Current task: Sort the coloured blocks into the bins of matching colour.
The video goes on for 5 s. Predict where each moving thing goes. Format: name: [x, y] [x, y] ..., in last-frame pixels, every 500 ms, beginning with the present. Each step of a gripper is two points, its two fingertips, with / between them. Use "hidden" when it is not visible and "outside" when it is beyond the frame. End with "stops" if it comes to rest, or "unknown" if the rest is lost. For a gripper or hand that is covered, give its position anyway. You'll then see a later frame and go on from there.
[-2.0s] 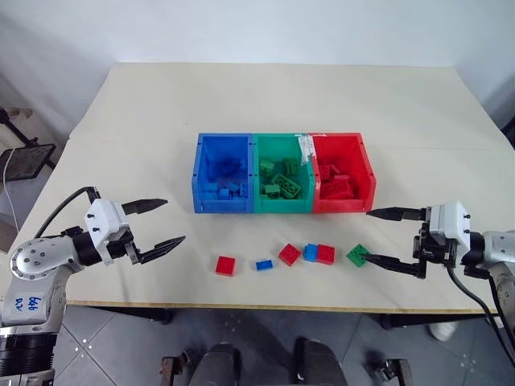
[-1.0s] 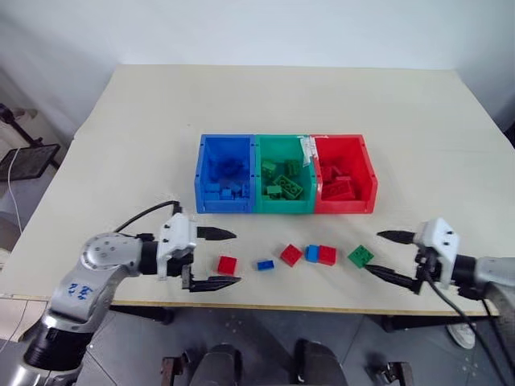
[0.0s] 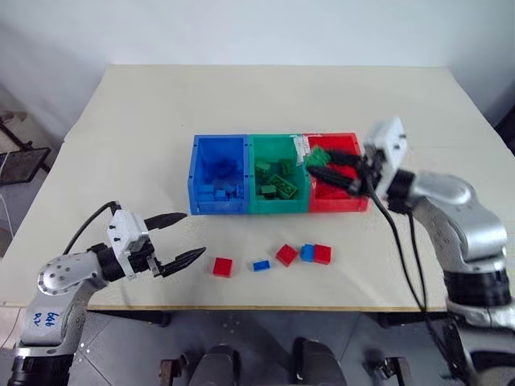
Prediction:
green square block: [318, 158] [286, 185] [290, 185] [285, 184] [289, 185] [291, 185] [291, 185] [290, 185] [287, 184] [289, 185] [281, 183]
red square block: [322, 254] [323, 255] [325, 255] [322, 254] [324, 255] [329, 232] [335, 193] [339, 170] [335, 169] [337, 170] hidden
blue square block: [307, 253] [308, 254] [311, 253] [307, 253] [309, 253] [311, 253] [311, 253] [310, 253] [307, 252] [309, 251] [280, 197]
left gripper: [188, 215]/[206, 248] [178, 211]/[199, 244] [229, 215]/[240, 254] [231, 227]/[238, 268] [226, 231]/[234, 273] [224, 226]/[234, 267] [221, 217]/[235, 256] [225, 219]/[235, 259] [228, 227]/[234, 269] [211, 233]/[220, 274] [184, 212]/[207, 242]
right gripper: [320, 152]/[307, 168] [302, 143]/[281, 173] [385, 216]/[369, 251] [351, 232]/[348, 272] [329, 244]/[325, 266] [338, 227]/[332, 249] [361, 195]/[348, 224] [379, 205]/[366, 241] [344, 226]/[339, 261] [314, 239]/[309, 259] [282, 189]/[272, 208]

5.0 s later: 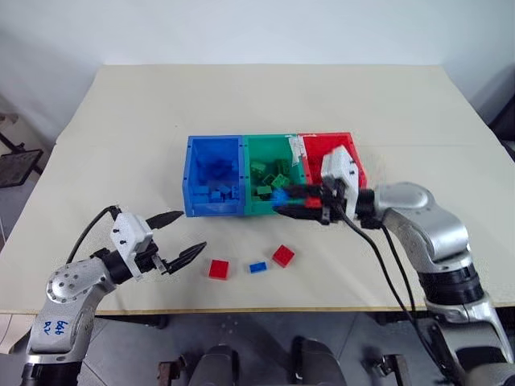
blue square block: [280, 197] [215, 176] [218, 173] [220, 173] [216, 174] [218, 174] [218, 174] [219, 174] [220, 174] [222, 174] [226, 173]
red square block: [283, 256] [278, 257] [282, 257] [282, 256] [280, 255] [285, 249] [303, 213] [321, 177] [330, 165] [331, 165] [335, 166]
left gripper: [184, 212]/[207, 242] [169, 216]/[196, 241] [184, 216]/[206, 249] [221, 218]/[228, 258] [218, 230]/[220, 271] [213, 238]/[218, 279] [214, 223]/[224, 261] [215, 208]/[230, 244] [204, 213]/[215, 249] [194, 232]/[198, 268] [232, 247]/[235, 269]
right gripper: [282, 189]/[272, 208] [214, 150]/[203, 169] [272, 170]/[266, 208] [357, 229]/[354, 270] [325, 222]/[325, 260] [283, 234]/[287, 262] [310, 192]/[303, 219] [337, 151]/[319, 176] [352, 169]/[335, 202] [354, 224]/[351, 265] [354, 232]/[349, 273]

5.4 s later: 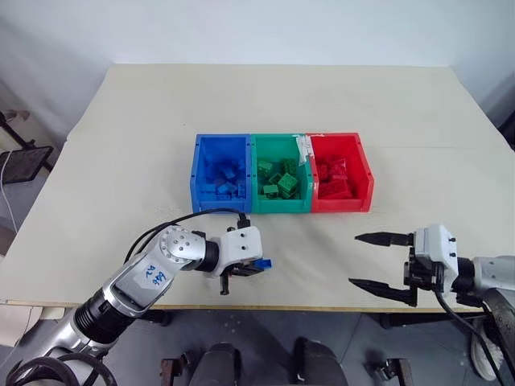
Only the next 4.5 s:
small blue block: [262, 264] [249, 232] [232, 193] [228, 187] [227, 187] [228, 187] hidden hidden hidden hidden
red square block: hidden hidden [224, 267] [223, 268] [222, 268] [222, 268] [267, 210] [313, 167] [316, 173] [319, 176]
left gripper: [262, 259]/[264, 269] [243, 216]/[254, 227] [220, 163]/[241, 176] [156, 186]/[178, 213] [188, 231]/[193, 270] [225, 252]/[224, 283] [269, 199]/[277, 221] [305, 158]/[317, 180] [298, 166]/[302, 201] [265, 183]/[269, 220]
right gripper: [354, 238]/[348, 279] [360, 217]/[347, 257] [366, 190]/[344, 226] [341, 208]/[331, 249] [338, 226]/[335, 268] [342, 239]/[340, 282] [368, 219]/[351, 254] [395, 203]/[364, 230] [386, 207]/[358, 237] [374, 211]/[352, 245]

